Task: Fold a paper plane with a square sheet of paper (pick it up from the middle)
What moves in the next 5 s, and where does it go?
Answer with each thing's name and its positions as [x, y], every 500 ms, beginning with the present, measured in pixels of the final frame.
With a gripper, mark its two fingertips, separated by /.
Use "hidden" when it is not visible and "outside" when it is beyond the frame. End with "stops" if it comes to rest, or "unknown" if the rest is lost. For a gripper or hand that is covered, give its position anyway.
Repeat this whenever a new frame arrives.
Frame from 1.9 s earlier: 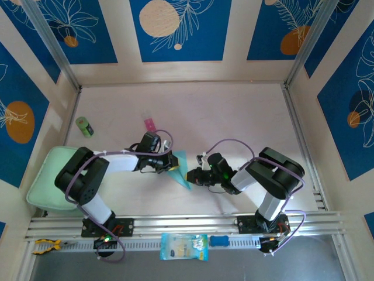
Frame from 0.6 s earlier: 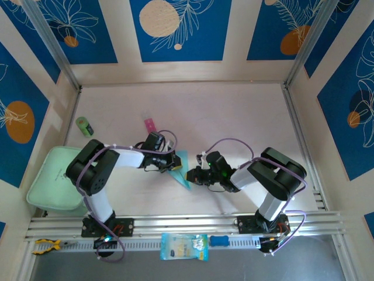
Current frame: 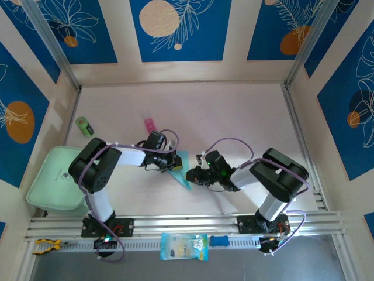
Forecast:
robot's right gripper: [185, 177]/[186, 177] [187, 181]/[187, 181] [187, 182]/[187, 182] [187, 182]/[187, 182] [187, 182]/[188, 182] [188, 186]/[189, 186] [189, 186]/[189, 186] [189, 187]/[190, 188] [190, 188]/[190, 188] stops

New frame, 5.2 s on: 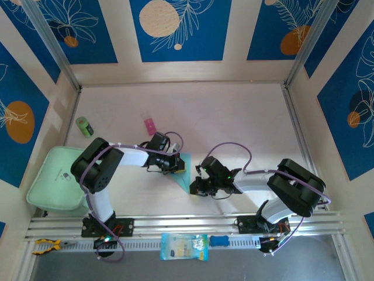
robot's right gripper: [190, 192]/[191, 192] [194, 195]/[194, 195] [182, 179]/[182, 179] [181, 182]/[181, 182] [185, 185]/[185, 186] [182, 184]/[182, 184] [186, 189]/[186, 189] [192, 191]/[192, 192] [186, 178]/[186, 178] [181, 178]/[181, 178] [190, 188]/[190, 188]

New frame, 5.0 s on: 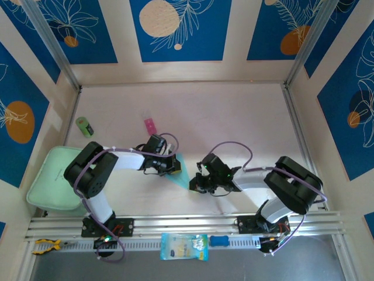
robot's left gripper: [180, 170]/[181, 170] [180, 170]/[181, 170] [181, 170]/[181, 170] [180, 166]/[180, 166] [181, 173]/[181, 173] [178, 171]/[178, 171] [173, 165]/[173, 165] [167, 158]/[167, 158] [163, 155]/[163, 154] [165, 148]/[166, 148] [175, 166]/[175, 166]
robot's right gripper: [190, 188]/[190, 188] [189, 184]/[190, 184] [184, 176]/[184, 177] [185, 178]/[185, 178] [185, 178]/[185, 178] [185, 179]/[185, 179] [185, 179]/[185, 179] [185, 179]/[186, 179] [187, 181]/[188, 181] stops

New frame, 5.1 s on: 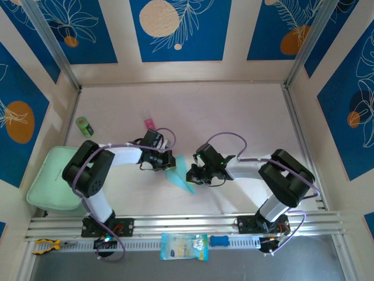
robot's right gripper: [187, 180]/[187, 180] [180, 178]/[180, 179] [191, 187]/[193, 187] [192, 186]/[197, 188] [192, 189]/[198, 192] [192, 189]/[198, 192] [191, 189]/[196, 192] [191, 189]/[196, 192] [192, 190]/[197, 193] [192, 190]/[196, 193] [191, 187]/[195, 189]

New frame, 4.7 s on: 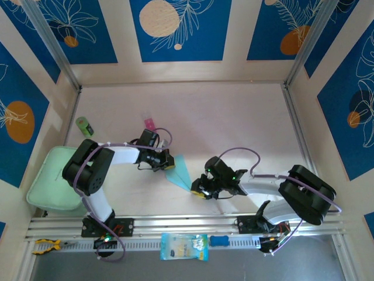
light blue folded paper: [178, 172] [178, 172] [179, 171] [180, 170] [197, 155] [218, 150] [207, 159] [195, 166] [193, 167] stops
robot's left gripper: [174, 165]/[174, 165] [174, 165]/[174, 165] [174, 165]/[174, 165] [174, 165]/[176, 165] [172, 152]/[176, 150] [161, 152]/[167, 151] [152, 151]/[159, 149] [150, 152]/[157, 149] [157, 154]/[161, 152] [160, 154]/[162, 153] [163, 155]/[164, 154]
robot's right gripper: [192, 190]/[196, 193] [191, 186]/[195, 189] [189, 186]/[192, 188] [190, 185]/[191, 186] [205, 173]/[206, 173] [224, 166]/[224, 166] [216, 171]/[216, 171] [191, 181]/[197, 178] [196, 175]/[199, 175] [191, 177]/[193, 177] [181, 176]/[183, 178]

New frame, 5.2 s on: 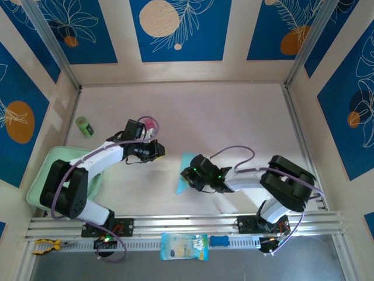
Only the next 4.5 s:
robot's left gripper: [164, 155]/[166, 154] [183, 161]/[184, 160] [185, 165]/[186, 165] [184, 169]/[185, 169] [184, 169]/[185, 169] [184, 169]/[185, 169] [184, 169]/[185, 169] [184, 169]/[185, 169] [184, 169]/[184, 169] [179, 164]/[184, 163]
robot's right gripper: [184, 174]/[186, 177] [204, 171]/[207, 174] [204, 169]/[209, 174] [202, 171]/[207, 176] [200, 172]/[204, 175] [197, 167]/[201, 171] [197, 164]/[201, 167] [196, 164]/[199, 166] [196, 165]/[198, 166] [199, 163]/[199, 164]

